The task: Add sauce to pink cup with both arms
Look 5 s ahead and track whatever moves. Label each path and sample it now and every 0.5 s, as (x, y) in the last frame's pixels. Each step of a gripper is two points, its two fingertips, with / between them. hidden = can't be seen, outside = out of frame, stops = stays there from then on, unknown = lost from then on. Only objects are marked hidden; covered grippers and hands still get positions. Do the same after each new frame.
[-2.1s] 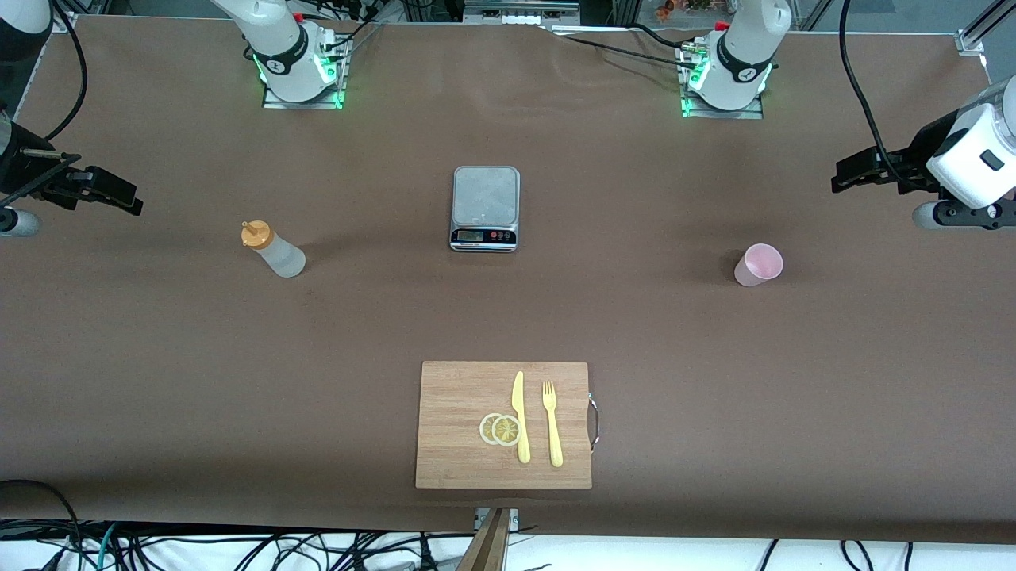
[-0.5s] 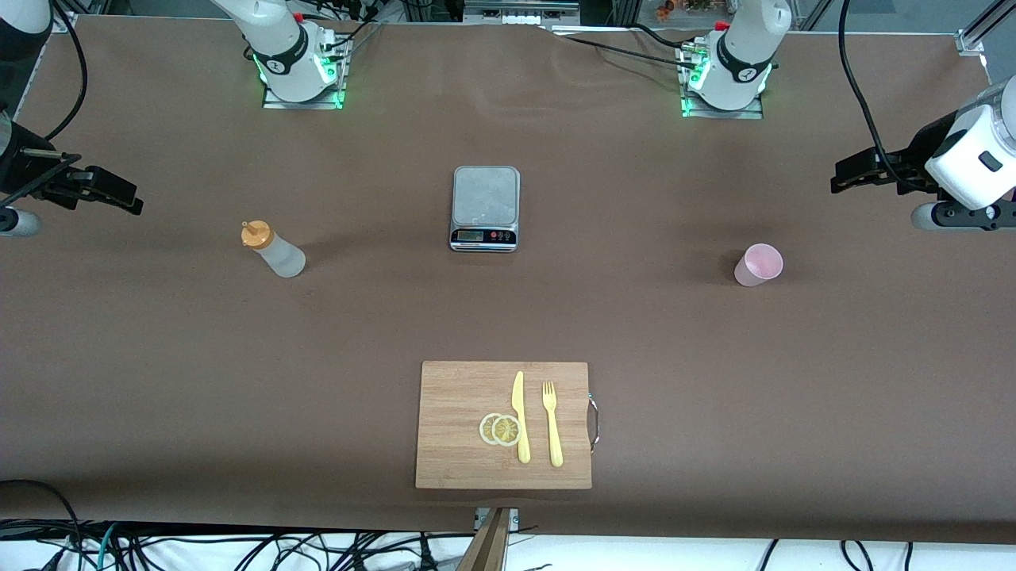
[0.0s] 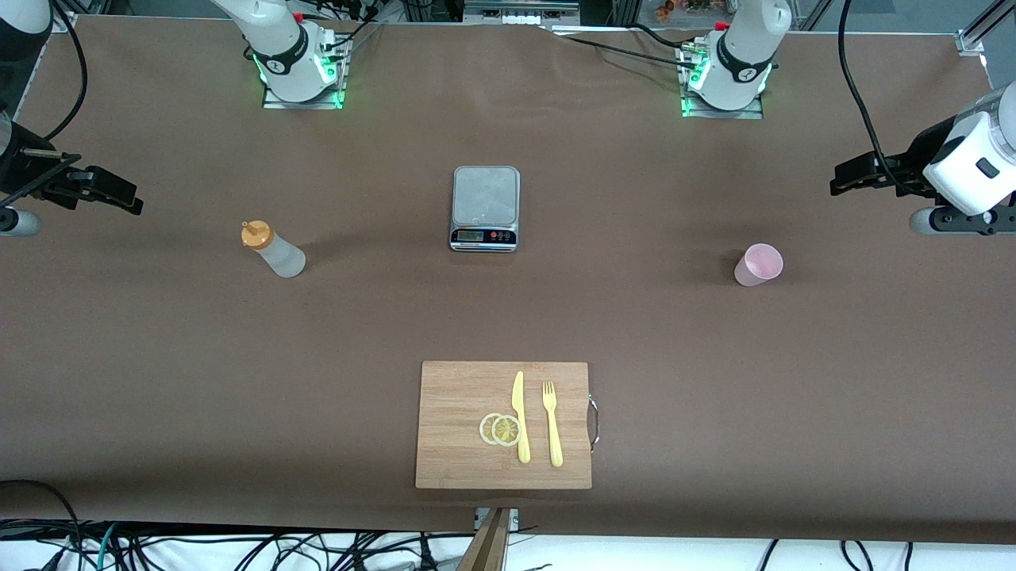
pink cup: (759, 265) (759, 265) (759, 265) (759, 265) (759, 265) (759, 265) (759, 265) (759, 265) (759, 264) (759, 262) (707, 267)
robot's left gripper: (834, 188)/(894, 189) (836, 189)/(896, 189) (837, 208)/(896, 209) (812, 260)/(864, 264) (785, 266)/(831, 270) (771, 277)/(815, 281) (766, 274)/(809, 278) (762, 264)/(804, 268) (760, 261)/(794, 264) (770, 264)/(774, 264) (732, 279)/(734, 279)

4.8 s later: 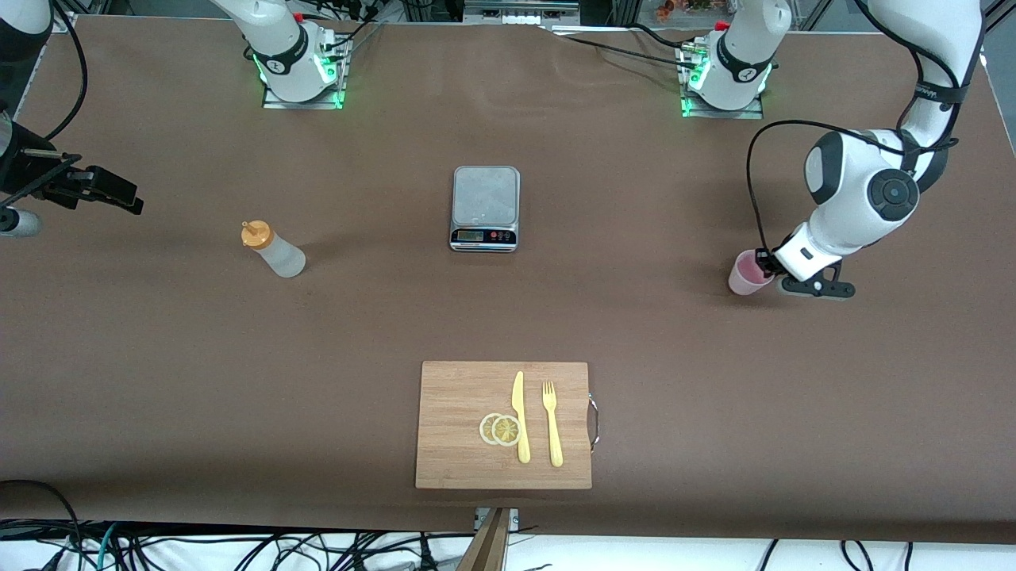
pink cup: (751, 271) (660, 263) (548, 213) (500, 181) (484, 183) stops
robot's left gripper: (765, 273)/(767, 273) (674, 267)/(676, 267) (564, 215)/(566, 215) (522, 187)/(524, 188) (496, 179)/(498, 180) (497, 183)/(500, 184) (481, 182)/(512, 187) (524, 198)/(575, 201) (712, 215)/(767, 208) (835, 210)/(895, 210) (843, 201)/(904, 205)
robot's right gripper: (77, 204)/(137, 209) (77, 204)/(137, 209) (79, 201)/(138, 206) (81, 202)/(140, 207) (96, 220)/(154, 211) (126, 248)/(160, 212) (184, 265)/(189, 219) (233, 274)/(230, 230) (262, 270)/(257, 230) (290, 274)/(282, 235) (299, 270)/(291, 240)

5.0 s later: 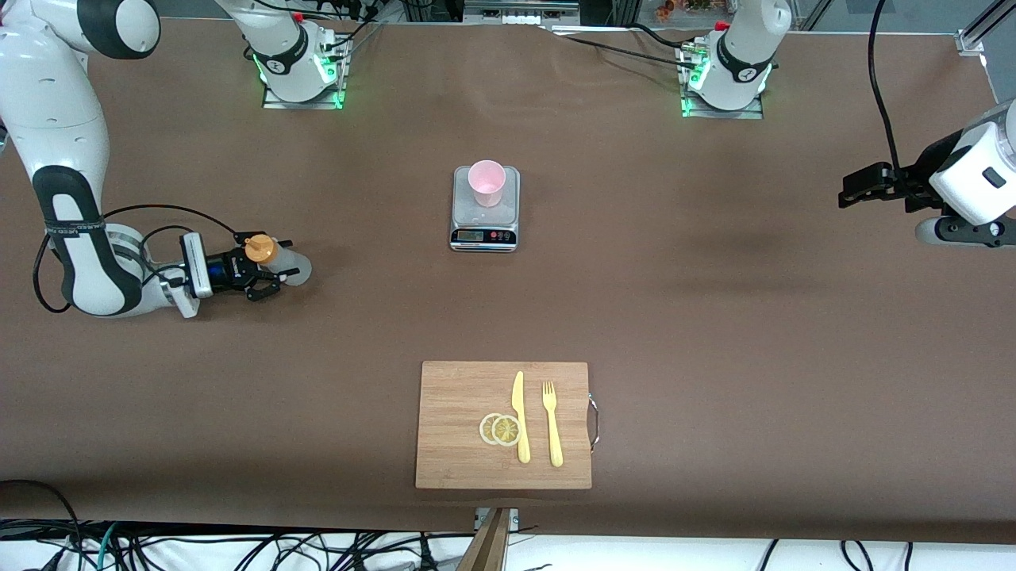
sauce bottle with orange cap: (279, 260) (281, 265) (302, 259) (355, 236) (405, 207) (409, 198) (414, 192) (419, 189) (420, 184) (415, 186) (404, 203)
robot's right gripper: (299, 269)/(292, 242) (305, 268)/(298, 247) (323, 261)/(315, 244) (366, 234)/(360, 217) (395, 220)/(391, 203) (401, 204)/(398, 186) (410, 198)/(407, 180) (411, 199)/(409, 182) (413, 194)/(411, 177) (411, 194)/(410, 176) (398, 212)/(395, 194)

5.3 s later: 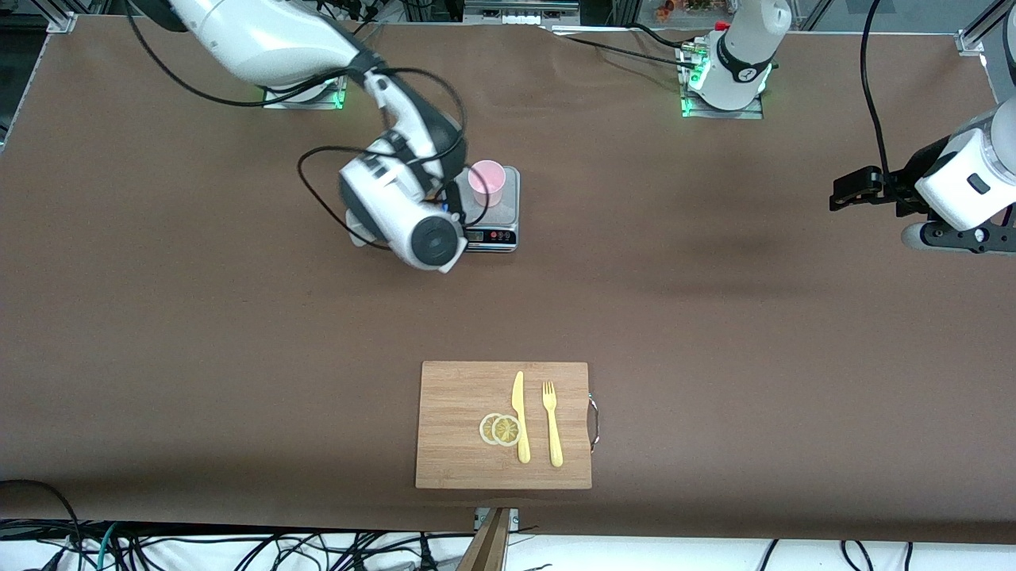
sauce bottle with orange cap: (397, 216) (347, 255) (309, 246) (271, 236) (255, 232) stops
robot's right gripper: (393, 226)/(390, 209) (355, 259)/(349, 242) (305, 264)/(297, 248) (281, 239)/(274, 224) (280, 228)/(274, 214) (276, 241)/(264, 213) (244, 251)/(226, 215) (184, 258)/(170, 213) (160, 258)/(167, 208) (150, 243)/(186, 202) (146, 226)/(201, 210)

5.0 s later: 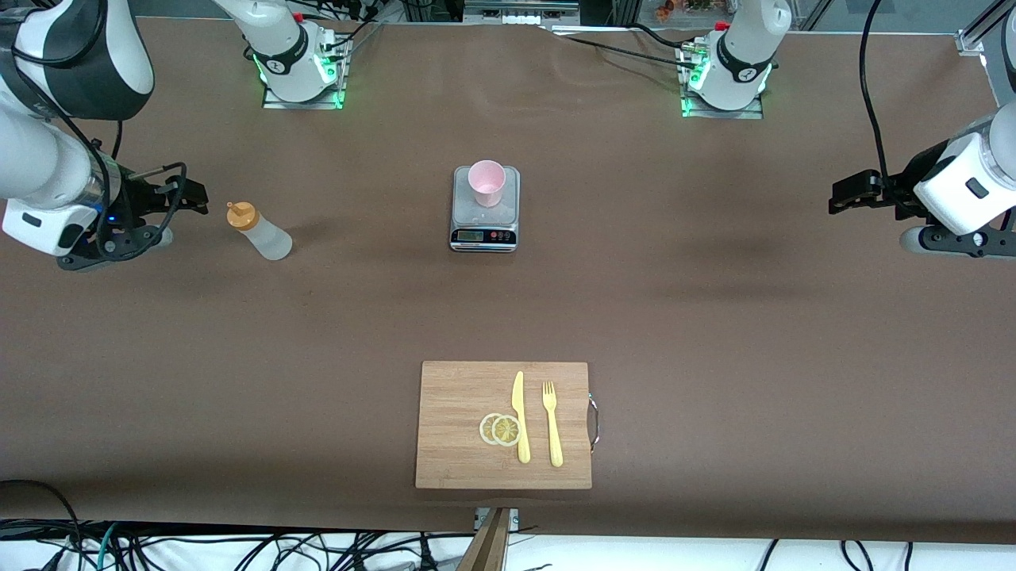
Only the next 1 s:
robot's right gripper: (146, 226)/(201, 209) (102, 208)/(161, 211) (49, 176)/(109, 183)

